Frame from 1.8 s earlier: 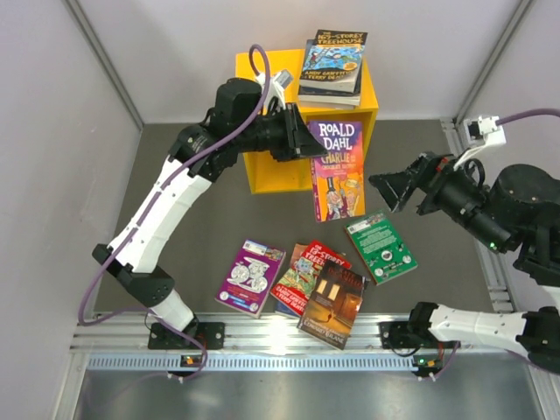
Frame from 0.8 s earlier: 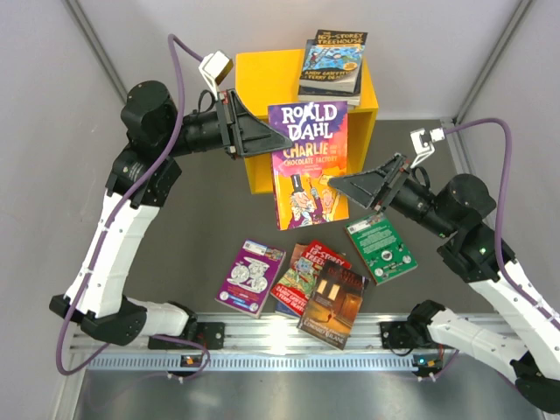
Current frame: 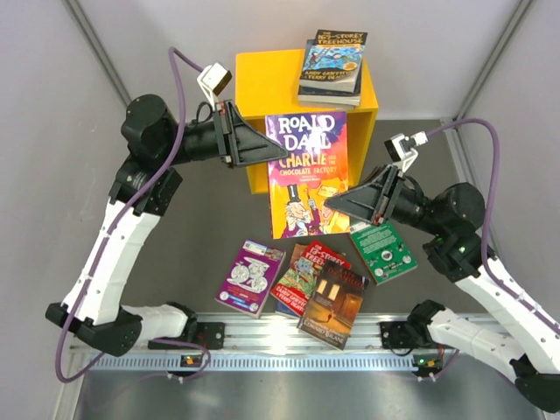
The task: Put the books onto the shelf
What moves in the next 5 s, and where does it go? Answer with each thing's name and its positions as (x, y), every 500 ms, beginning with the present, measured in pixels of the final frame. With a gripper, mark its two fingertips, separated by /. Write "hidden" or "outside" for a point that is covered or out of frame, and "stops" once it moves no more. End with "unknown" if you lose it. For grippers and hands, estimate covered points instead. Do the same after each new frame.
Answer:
Roald Dahl Charlie book: (308, 174) (306, 145) (318, 108) (330, 70) (342, 33) (340, 43) (344, 52) stops
robot's left gripper: (287, 150)/(287, 150) (274, 141)/(280, 133) (240, 163)/(255, 155) (240, 172)/(256, 164) (244, 168)/(259, 158) (246, 167)/(261, 157) (245, 167)/(261, 157) (237, 143)/(252, 132) (251, 65)/(251, 65) (284, 47)/(284, 47) (286, 47)/(286, 47)
robot's right gripper: (325, 199)/(324, 199) (323, 171)/(324, 171) (346, 55)/(347, 56) (344, 50)/(345, 52) (349, 52)/(350, 54) (347, 53)/(350, 63) (357, 67)/(373, 84) (371, 89)/(393, 104) (421, 74)/(421, 74) (389, 67)/(389, 67) (374, 75)/(374, 75)

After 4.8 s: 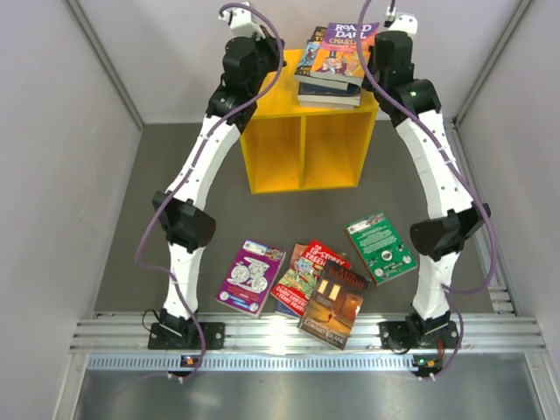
Roald Dahl Charlie book: (345, 53) (345, 53) (345, 51) (345, 52) (345, 52) (352, 49) (357, 47) stops
black 169-Storey Treehouse book: (331, 58) (331, 58) (338, 58) (337, 59) (337, 59) (344, 59) (350, 59) stops
dark navy book: (332, 71) (332, 71) (332, 71) (332, 71) (332, 71) (340, 71) (347, 72) stops
thin pale book: (330, 80) (330, 80) (330, 80) (330, 80) (330, 80) (337, 80) (343, 81) stops
robot's left gripper: (281, 42)/(281, 42) (292, 54)/(292, 54) (308, 60)/(308, 60) (302, 59)/(302, 59) (284, 71)/(284, 71) (304, 91)/(304, 91) (318, 98)/(318, 98) (276, 114)/(279, 113) (279, 230)/(300, 236) (295, 292)/(316, 301) (308, 285)/(330, 292)
robot's right gripper: (373, 74)/(373, 74) (375, 73)/(375, 73) (368, 71)/(368, 71) (371, 81)/(371, 81) (422, 90)/(424, 91) (430, 120)/(432, 121) (432, 124)/(433, 125) (390, 167)/(426, 175) (355, 242)/(383, 250) (358, 248)/(387, 257) (360, 254)/(389, 262)

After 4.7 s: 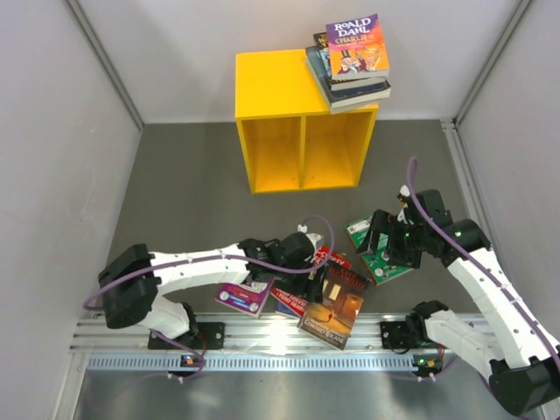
brown Edward Tulane book: (333, 304) (343, 311) (354, 317) (324, 221) (293, 122) (268, 71) (264, 76) (256, 83) stops
robot's left gripper: (298, 292)/(321, 301) (325, 287)/(339, 293) (338, 298)/(339, 299) (322, 241)/(324, 242) (271, 123)/(274, 124) (236, 61)/(238, 60) (244, 78)/(246, 77) (228, 82)/(238, 73) (226, 86)/(238, 76) (154, 76)/(177, 62) (167, 156)/(188, 143)
robot's right gripper: (359, 252)/(387, 261) (361, 255)/(391, 263) (363, 256)/(392, 263) (363, 235)/(392, 243) (362, 236)/(390, 245) (363, 238)/(391, 246) (365, 239)/(395, 246) (364, 237)/(394, 245) (363, 236)/(392, 245) (357, 250)/(384, 258) (344, 275)/(367, 287)

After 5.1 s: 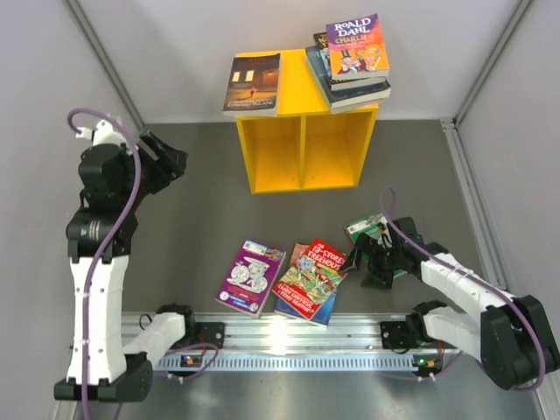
red 13-Storey Treehouse book: (312, 278) (312, 279) (321, 274) (312, 262) (298, 253) (296, 249) (296, 248) (297, 247) (295, 246) (294, 245) (284, 215)
robot's left gripper: (164, 167)/(185, 153) (158, 196)/(180, 183) (176, 227)/(195, 215) (217, 222)/(230, 218) (233, 218)/(244, 213) (265, 216)/(279, 217) (264, 219)/(277, 220) (278, 236)/(289, 237) (266, 224)/(282, 227) (287, 233)/(291, 234) (275, 184)/(280, 185)
robot's right gripper: (340, 270)/(362, 283) (333, 263)/(344, 270) (346, 269)/(349, 270) (335, 233)/(337, 233) (325, 228)/(325, 228) (323, 225)/(324, 226) (320, 223)/(321, 223) (317, 220)/(318, 220) (315, 220)/(316, 220) (312, 218)/(313, 218) (314, 212)/(318, 215)

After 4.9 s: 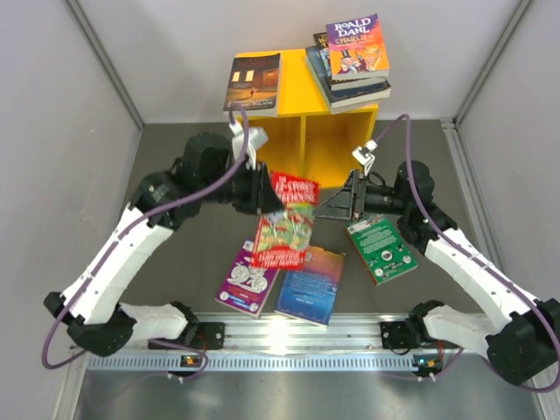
brown Edward Tulane book: (253, 84) (254, 83) (256, 81) (257, 80) (266, 73) (270, 70) stops
red 13-Storey Treehouse book: (285, 221) (273, 171) (260, 120) (248, 69) (266, 73) (274, 75) stops
blue and orange book: (310, 284) (310, 284) (310, 284) (310, 284) (310, 284) (310, 284) (310, 284) (303, 283) (292, 280) (281, 277) (281, 277)
purple book: (251, 277) (251, 277) (251, 277) (251, 277) (251, 277) (251, 277) (251, 277) (247, 278) (239, 278) (231, 279) (230, 280)
robot's left gripper: (278, 206)/(282, 206) (239, 78)/(242, 77) (228, 50)/(228, 48) (233, 60)/(234, 57) (251, 65)/(256, 56) (220, 67)/(239, 53) (176, 82)/(203, 66) (211, 202)/(236, 190) (222, 237)/(245, 224) (226, 281)/(250, 269) (239, 288)/(264, 280)
robot's right gripper: (313, 211)/(315, 213) (331, 228)/(339, 229) (338, 227)/(349, 229) (334, 221)/(345, 226) (333, 216)/(345, 221) (332, 212)/(344, 216) (334, 212)/(348, 217) (332, 269)/(352, 276) (315, 275)/(333, 283) (297, 269)/(310, 277) (294, 270)/(297, 272)

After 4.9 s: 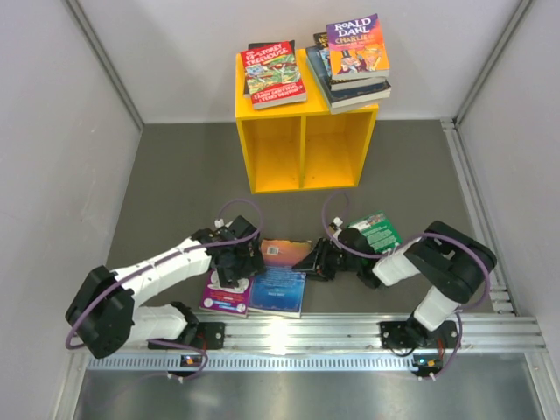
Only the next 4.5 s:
blue and orange book: (279, 277) (295, 278) (300, 271) (306, 264) (280, 250) (267, 198) (272, 168) (273, 162) (271, 155) (272, 153)
robot's left gripper: (239, 288)/(264, 280) (247, 267)/(274, 261) (273, 238)/(295, 238) (289, 239)/(302, 240) (278, 232)/(285, 233) (249, 179)/(257, 179) (267, 157)/(275, 156) (256, 158)/(263, 156) (263, 150)/(269, 147) (261, 155)/(273, 149)
robot's right gripper: (294, 270)/(297, 273) (307, 269)/(312, 270) (322, 249)/(324, 251) (325, 250)/(325, 253) (321, 236)/(328, 243) (341, 258)/(358, 262) (342, 260)/(362, 268) (350, 270)/(373, 278) (355, 277)/(379, 284) (353, 277)/(378, 283)

